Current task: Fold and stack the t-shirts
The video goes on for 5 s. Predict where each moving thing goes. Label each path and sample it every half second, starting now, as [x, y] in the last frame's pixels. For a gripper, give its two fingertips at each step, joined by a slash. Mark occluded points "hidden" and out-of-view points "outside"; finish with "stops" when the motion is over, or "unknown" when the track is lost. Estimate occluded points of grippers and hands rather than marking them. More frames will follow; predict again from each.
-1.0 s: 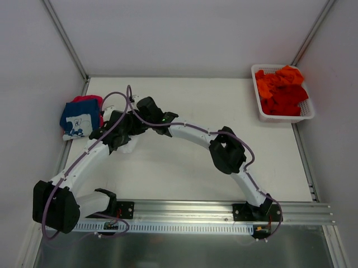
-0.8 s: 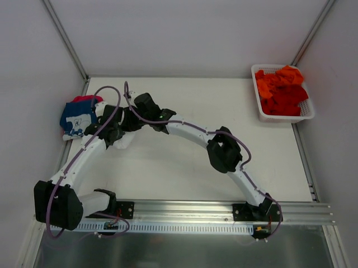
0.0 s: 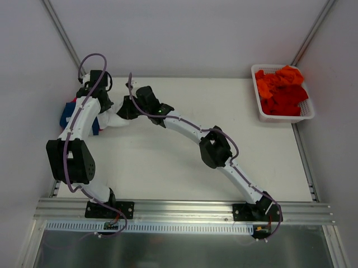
white t-shirt: [110, 115] [108, 108] [83, 114] [72, 119] [85, 102] [94, 92] [91, 112] [85, 125] [82, 129] [80, 131] [79, 131]
robot's left gripper: [102, 110]/[103, 109] [100, 102]/[101, 101] [67, 102]/[68, 101] [67, 119]/[68, 119] [83, 91]/[84, 90] [85, 96]/[86, 95] [79, 120]/[80, 119] [66, 133]/[67, 132] [65, 138]/[81, 127] [58, 110]/[80, 93] [92, 145]/[112, 138]
robot's right gripper: [118, 116]/[118, 116] [117, 110]/[117, 110] [113, 125]/[124, 122] [119, 144]/[130, 139] [123, 152]/[134, 147] [124, 151]/[136, 145] [126, 153]/[138, 147] [132, 157]/[143, 151] [139, 163]/[151, 156] [149, 158]/[162, 149] [170, 159]/[188, 148]

